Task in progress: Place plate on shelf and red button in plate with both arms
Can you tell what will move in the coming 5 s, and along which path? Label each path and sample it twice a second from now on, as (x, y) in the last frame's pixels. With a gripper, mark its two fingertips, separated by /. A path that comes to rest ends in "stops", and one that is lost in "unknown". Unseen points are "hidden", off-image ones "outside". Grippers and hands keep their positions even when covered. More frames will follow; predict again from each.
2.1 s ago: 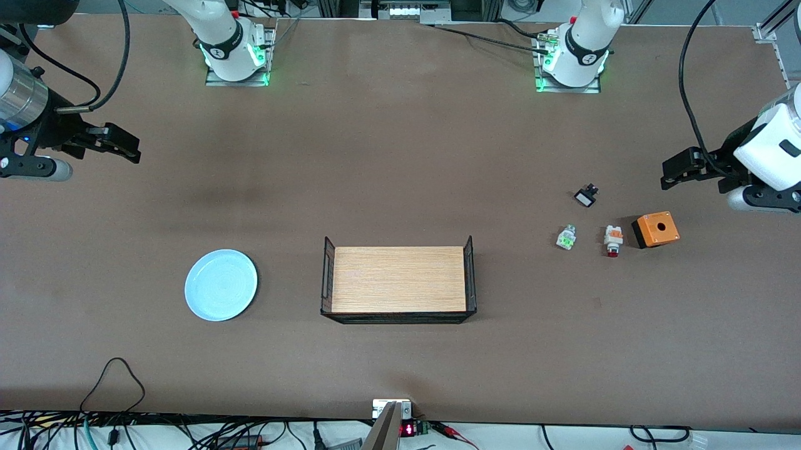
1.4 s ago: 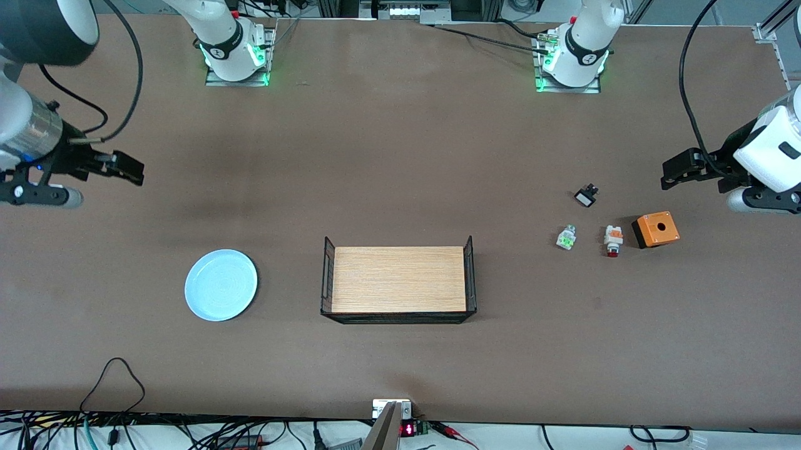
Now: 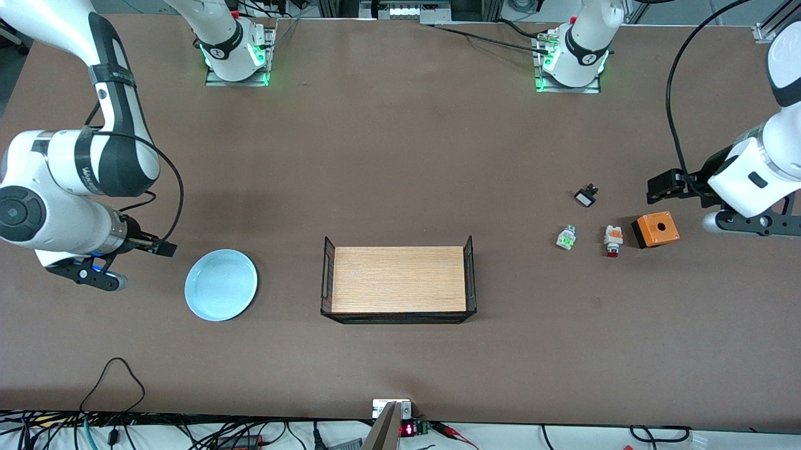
light blue plate: (222, 285) (222, 285) (222, 285) (222, 285) (222, 285) (222, 287) (219, 293) (216, 293) (205, 279) (191, 262) (181, 241)
robot's left gripper: (649, 200)/(698, 204) (637, 207)/(684, 211) (627, 219)/(671, 222) (616, 228)/(654, 232) (606, 228)/(640, 233) (608, 230)/(640, 235) (602, 230)/(634, 237) (598, 230)/(629, 238) (597, 230)/(626, 237) stops
robot's right gripper: (130, 234)/(168, 248) (146, 250)/(181, 265) (167, 271)/(200, 284) (166, 278)/(198, 289) (174, 282)/(201, 292) (179, 285)/(197, 291) (187, 286)/(189, 287) (184, 283)/(185, 283) (167, 268)/(168, 268) (151, 249)/(152, 249) (131, 230)/(132, 230)

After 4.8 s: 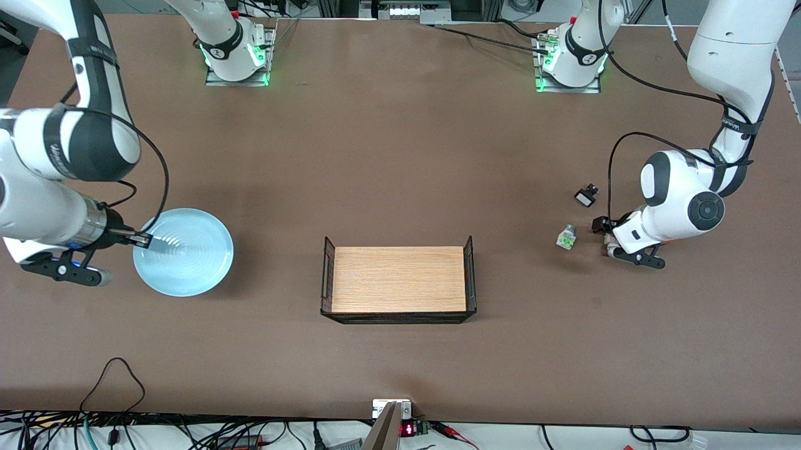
light blue plate: (183, 252) (178, 223) (233, 212) (284, 219) (335, 226) (375, 237) (394, 254) (400, 267) stops
red push button: (613, 240) (611, 241) (607, 241) (615, 243) (624, 245) (634, 244) (646, 239) (660, 238) (664, 237) (667, 228) (618, 207)
robot's left gripper: (594, 230)/(620, 237) (597, 233)/(619, 239) (600, 235)/(614, 238) (602, 236)/(615, 240) (613, 238)/(627, 241) (625, 237)/(641, 239) (637, 229)/(654, 231) (647, 229)/(665, 231) (649, 228)/(667, 229) (652, 217)/(671, 216) (599, 195)/(619, 192)
robot's right gripper: (140, 239)/(141, 240) (129, 215)/(130, 215) (186, 200)/(187, 201) (245, 181)/(246, 182) (293, 192)/(294, 192) (342, 212)/(343, 213) (360, 231)/(361, 231) (366, 248)/(367, 249) (362, 246)/(372, 252) (357, 242)/(381, 253) (349, 219)/(383, 238)

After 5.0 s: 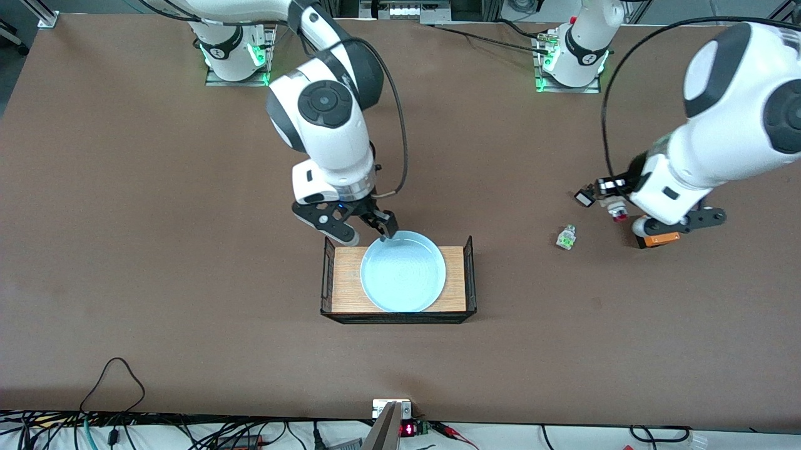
red push button: (616, 206) (563, 198) (560, 228) (493, 206) hidden hidden (430, 247) (433, 259) hidden hidden (424, 255)
robot's left gripper: (596, 195)/(616, 191) (545, 189)/(563, 183) (538, 224)/(553, 213) (479, 203)/(494, 192) (433, 209)/(448, 198) (416, 224)/(431, 214) (415, 244)/(428, 233) (415, 259)/(428, 249) (406, 255)/(419, 245) (406, 261)/(426, 247) (411, 263)/(443, 240)
robot's right gripper: (347, 218)/(381, 237) (261, 207)/(305, 221) (140, 209)/(192, 211) (92, 164)/(155, 168) (109, 170)/(167, 172) (74, 185)/(128, 184) (51, 157)/(103, 158) (46, 158)/(97, 160) (49, 150)/(99, 152) stops

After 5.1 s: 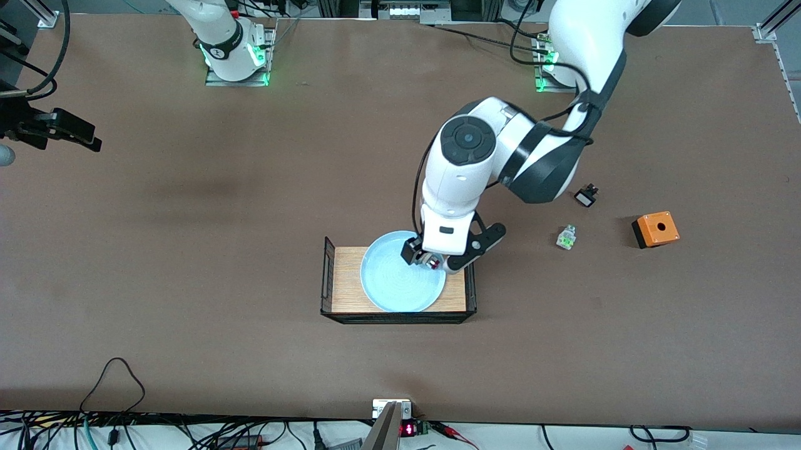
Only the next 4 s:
robot's left gripper: (415, 260)/(447, 237) (478, 251)/(516, 228) (578, 269)/(620, 249) (663, 247)/(710, 239) (646, 226)/(694, 229) (644, 225)/(693, 228) (654, 196)/(704, 199) (654, 184)/(704, 188) (654, 176)/(705, 180)
robot's right gripper: (48, 145)/(97, 147) (48, 150)/(97, 152) (46, 150)/(95, 153) (46, 150)/(95, 153) (41, 154)/(91, 156) stops

